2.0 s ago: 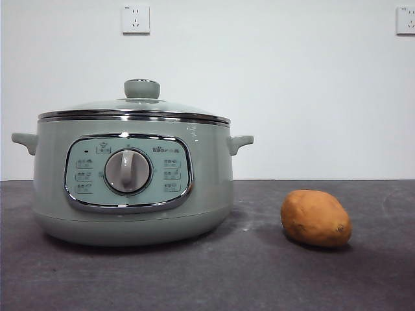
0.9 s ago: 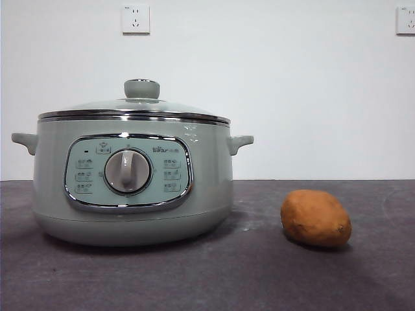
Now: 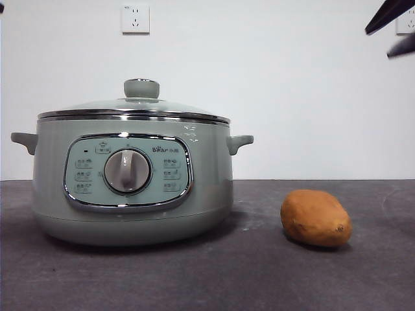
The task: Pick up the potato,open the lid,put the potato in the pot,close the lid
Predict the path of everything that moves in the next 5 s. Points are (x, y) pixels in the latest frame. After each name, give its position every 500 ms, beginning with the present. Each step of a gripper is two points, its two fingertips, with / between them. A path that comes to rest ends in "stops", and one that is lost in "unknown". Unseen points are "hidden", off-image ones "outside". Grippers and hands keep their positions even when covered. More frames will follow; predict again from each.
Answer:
orange-brown potato: (316, 218) (316, 218) (316, 218) (328, 191) (346, 155) (350, 139) (343, 130) (301, 86) (221, 34) hidden hidden
glass pot lid with knob: (135, 107) (135, 107) (135, 107) (135, 107) (135, 107) (135, 107) (133, 104) (127, 94) hidden hidden hidden
left gripper: outside outside outside outside (129, 86)/(163, 77) (129, 91)/(161, 84) (127, 92)/(157, 89) (123, 77)/(152, 74) outside outside outside
right gripper: (367, 33)/(388, 56) (298, 84)/(358, 111) (278, 215)/(343, 214) (294, 196)/(356, 188) (310, 160)/(375, 152) (313, 144)/(380, 136) (307, 134)/(374, 128) (268, 86)/(332, 87) (181, 51)/(236, 65) (135, 137)/(188, 146) (112, 173)/(167, 181)

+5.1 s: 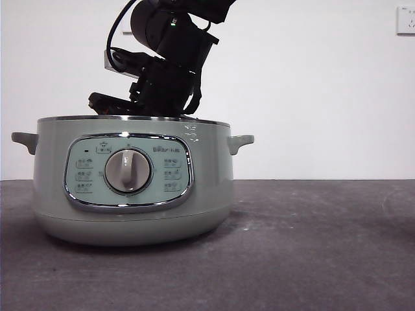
glass pot lid with knob: hidden hidden (103, 50) (139, 105) (137, 107) stops
left gripper: outside outside (104, 24)/(134, 22) (135, 93)/(165, 91) (132, 95)/(162, 94) outside outside outside outside outside outside
right gripper: (110, 174)/(166, 182) (162, 94)/(213, 104) outside outside outside outside outside (365, 5)/(370, 12) (361, 10)/(367, 18) stops

